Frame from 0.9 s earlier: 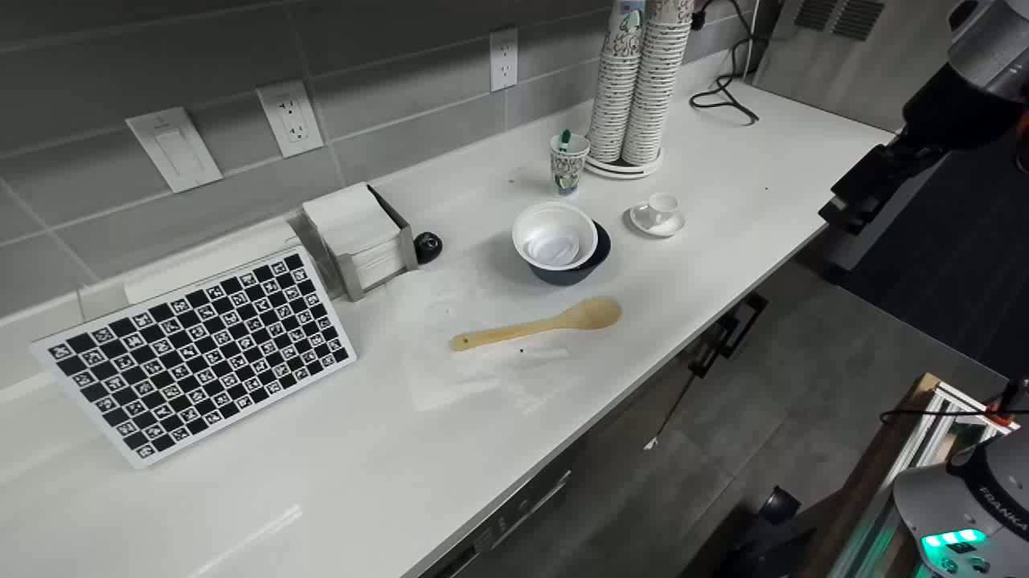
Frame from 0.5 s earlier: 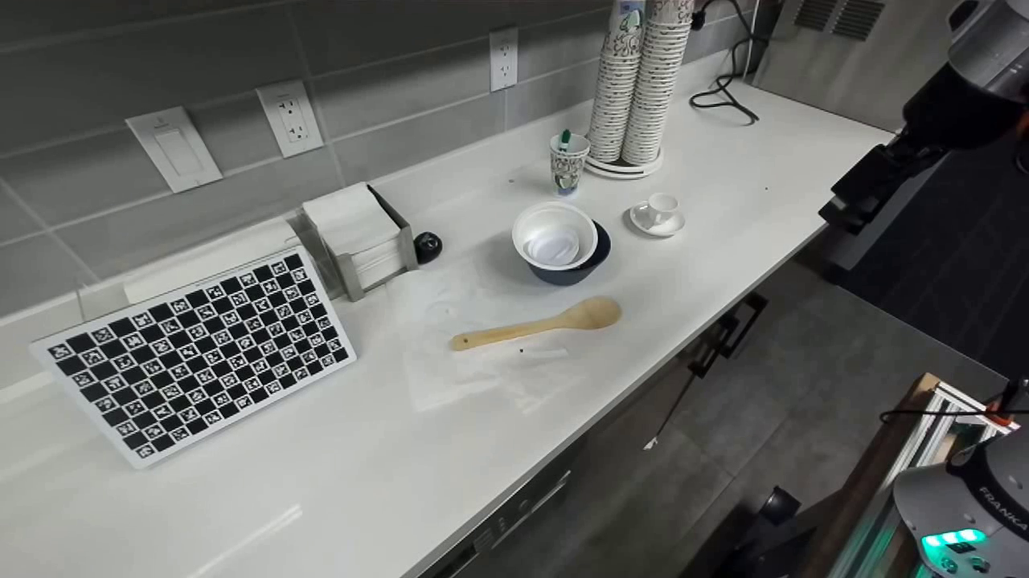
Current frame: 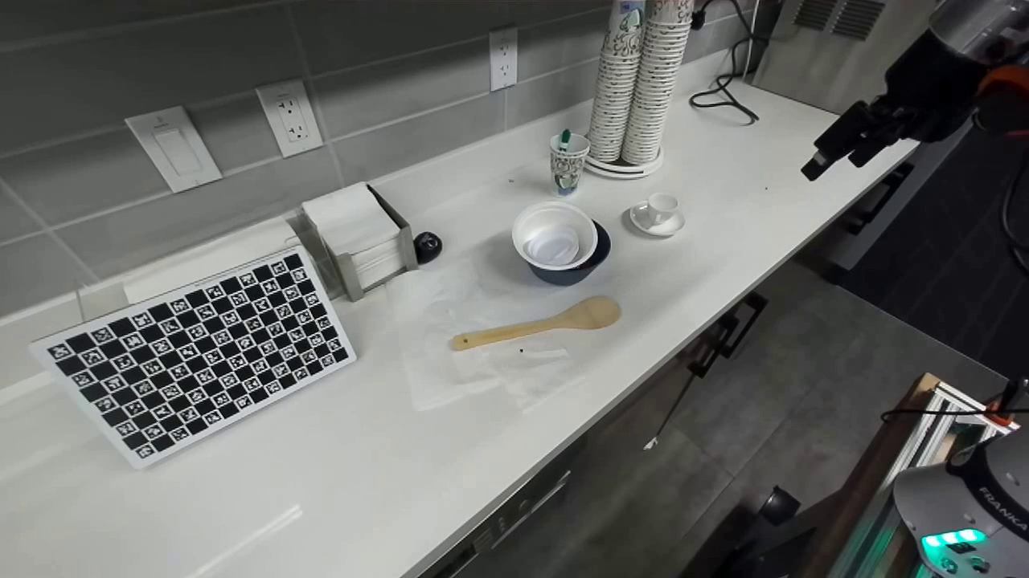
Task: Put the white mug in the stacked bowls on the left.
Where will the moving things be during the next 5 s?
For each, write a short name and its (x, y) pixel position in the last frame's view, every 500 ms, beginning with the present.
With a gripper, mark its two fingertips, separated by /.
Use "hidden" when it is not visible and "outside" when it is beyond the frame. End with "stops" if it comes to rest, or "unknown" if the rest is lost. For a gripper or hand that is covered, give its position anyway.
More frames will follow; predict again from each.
small white mug: (661, 209) (661, 209) (661, 209) (661, 209) (661, 209) (661, 209) (661, 209) (661, 209) (660, 210) (657, 210) (626, 201)
gripper: (852, 161)/(809, 174) (777, 134)/(743, 143) (759, 131)/(726, 140) (748, 148)/(710, 155) (709, 165)/(672, 179) (702, 173)/(665, 187) (681, 193)/(647, 209) (666, 189)/(633, 206) (657, 201)/(635, 213) (652, 210)/(642, 216) (649, 207)/(646, 209)

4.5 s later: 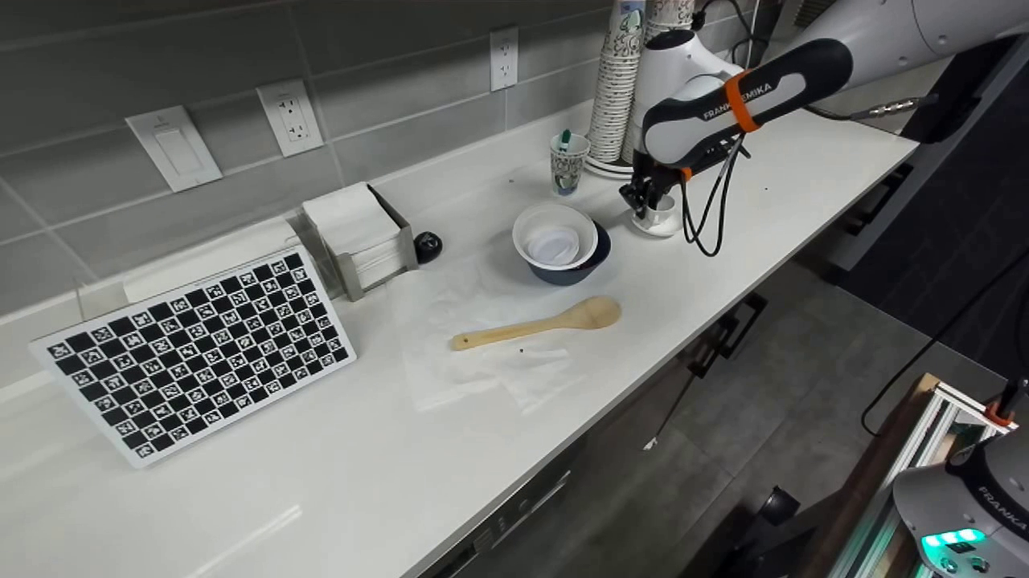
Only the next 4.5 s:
small white mug: (659, 210) (628, 202) (597, 193) (566, 186) (543, 210) (541, 229) (540, 242) stops
gripper: (652, 210)/(641, 216) (650, 208)/(647, 210) (611, 175)/(609, 177) (559, 191)/(558, 194) (546, 223)/(546, 225) (551, 237)/(552, 244) (557, 187)/(558, 204) (608, 166)/(598, 182) (617, 186)/(592, 199) (640, 194)/(603, 203)

